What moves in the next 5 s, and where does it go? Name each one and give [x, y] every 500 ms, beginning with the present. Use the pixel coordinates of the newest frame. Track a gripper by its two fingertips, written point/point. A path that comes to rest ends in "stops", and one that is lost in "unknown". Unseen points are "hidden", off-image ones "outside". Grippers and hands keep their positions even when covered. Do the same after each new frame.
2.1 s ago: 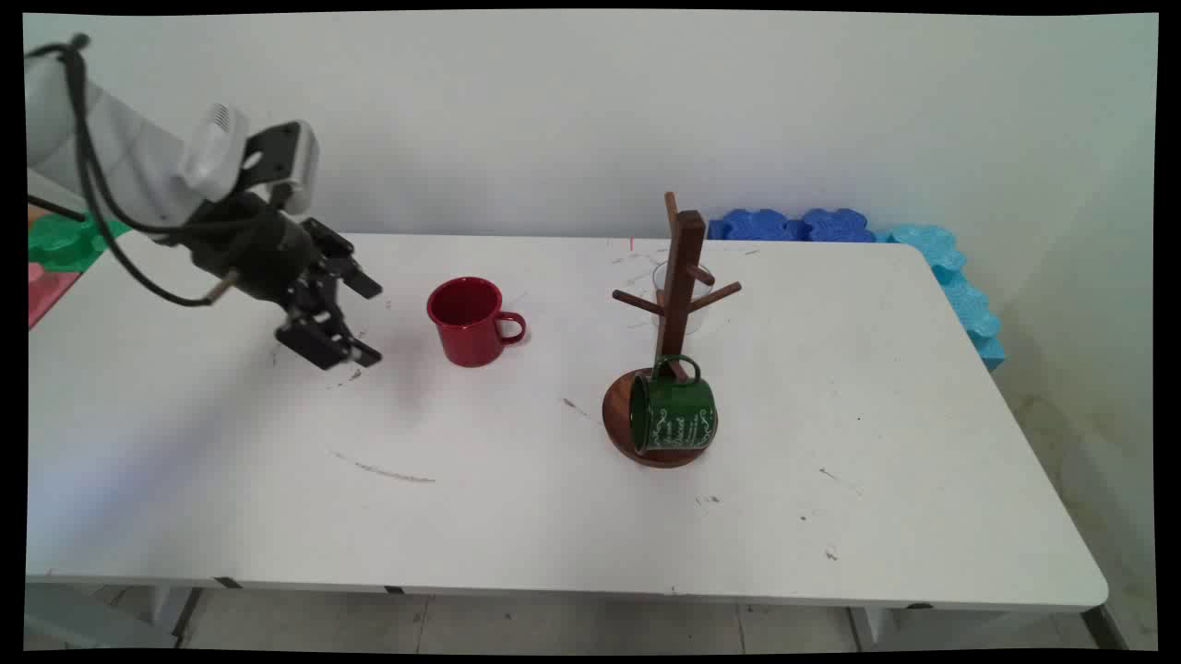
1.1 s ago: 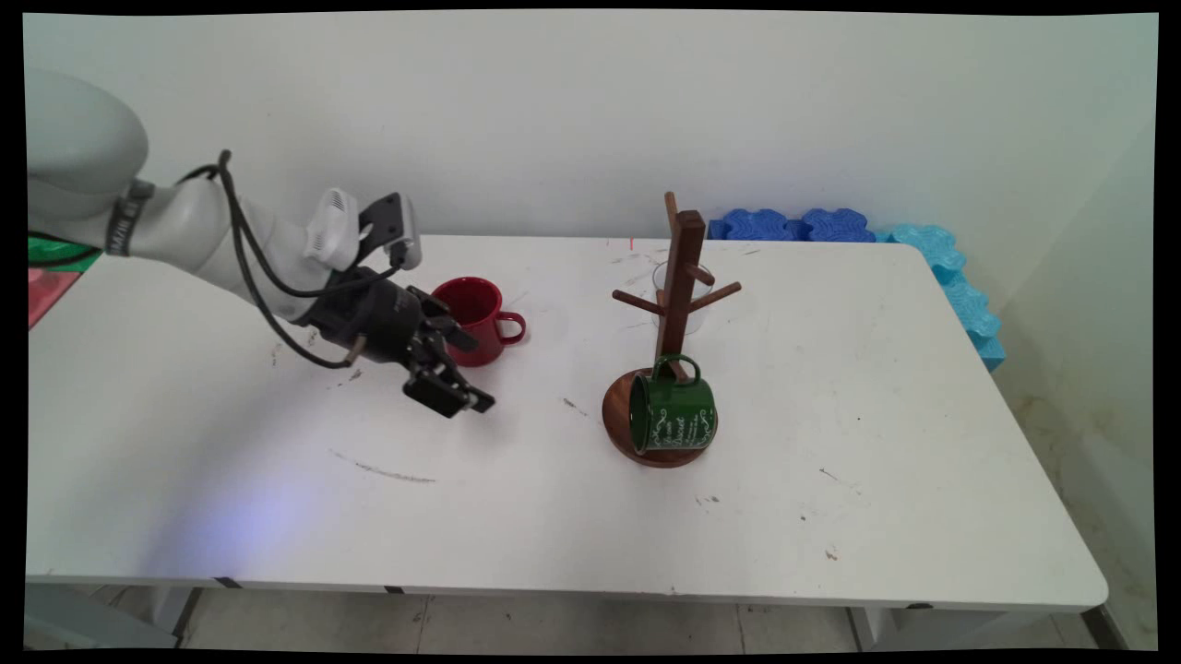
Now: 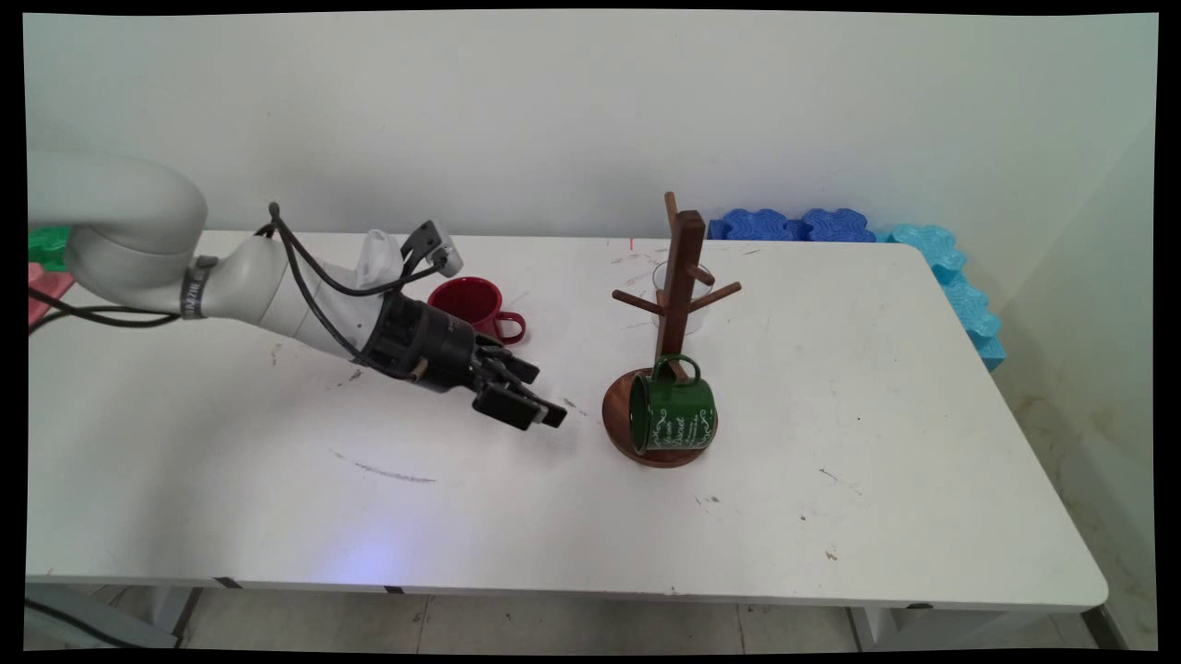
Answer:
green mug: [674, 409] [674, 409] [674, 409] [674, 409] [674, 409] [674, 409] [677, 409] [686, 399] [681, 378] stops
wooden mug tree: [670, 343] [670, 343] [670, 343] [670, 343] [670, 343] [670, 343] [670, 343] [668, 334] [667, 316] stops
black robot gripper: [561, 419]/[535, 374] [587, 416]/[559, 376] [610, 414]/[581, 377] [629, 416]/[599, 381] [644, 419]/[614, 384] [659, 417]/[632, 386] [670, 417]/[651, 391] [679, 407]/[670, 395] [673, 402]/[668, 393] stops

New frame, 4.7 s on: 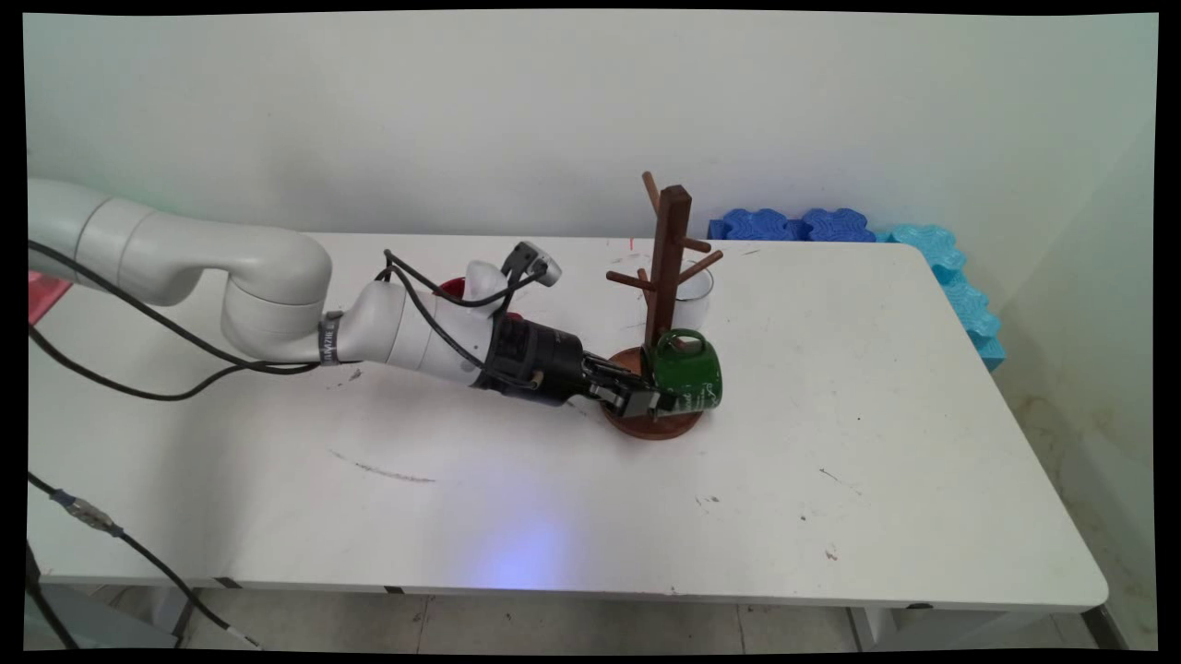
green mug: [683, 376] [681, 369] [682, 369] [684, 374] [685, 376] [687, 381] [692, 389] [695, 401] [685, 407] [657, 397] [621, 387]
black robot gripper: [674, 400]/[670, 391] [672, 395]/[668, 386] [673, 395]/[669, 386] [674, 400]/[670, 391] [675, 402]/[671, 392] [677, 407]/[673, 398] [682, 418]/[678, 409] [683, 432]/[681, 423] [670, 438]/[668, 429] [638, 428]/[638, 419] [596, 417]/[598, 407]

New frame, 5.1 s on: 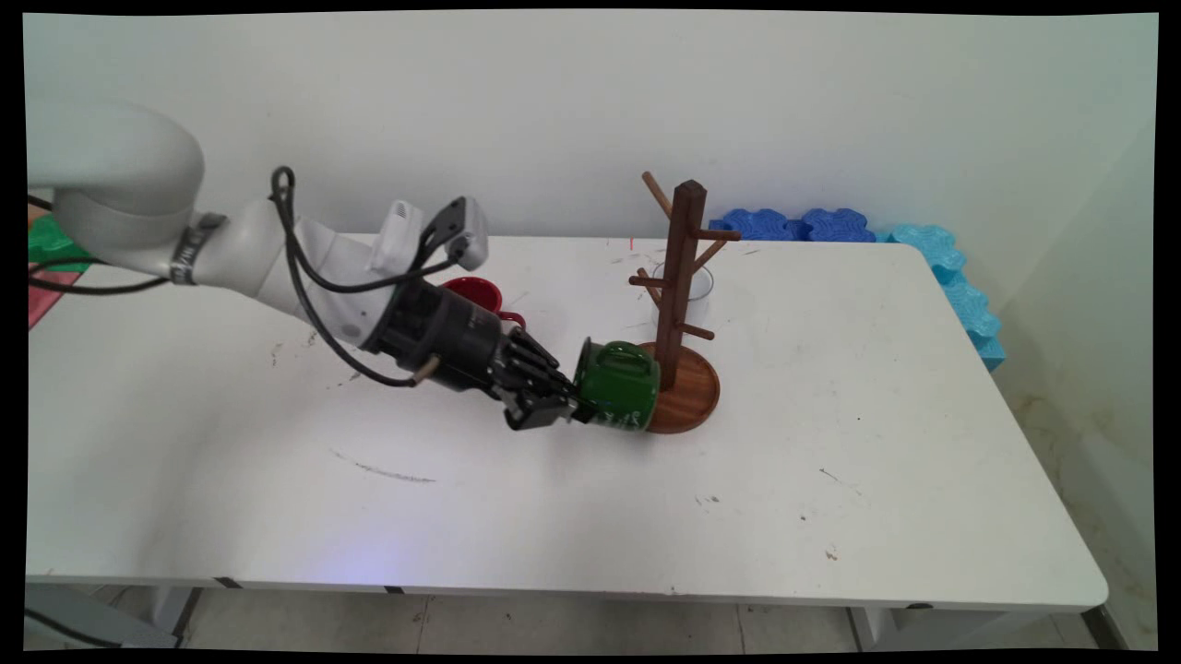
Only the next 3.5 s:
green mug: [616, 386] [577, 372] [537, 370] [498, 370] [467, 369] [446, 374] [433, 378] [424, 380]
black robot gripper: [590, 415]/[592, 406] [549, 399]/[551, 390] [509, 395]/[511, 386] [469, 393]/[473, 384] [437, 392]/[441, 382] [419, 396]/[422, 387] [409, 400]/[414, 391] [403, 403]/[409, 394]

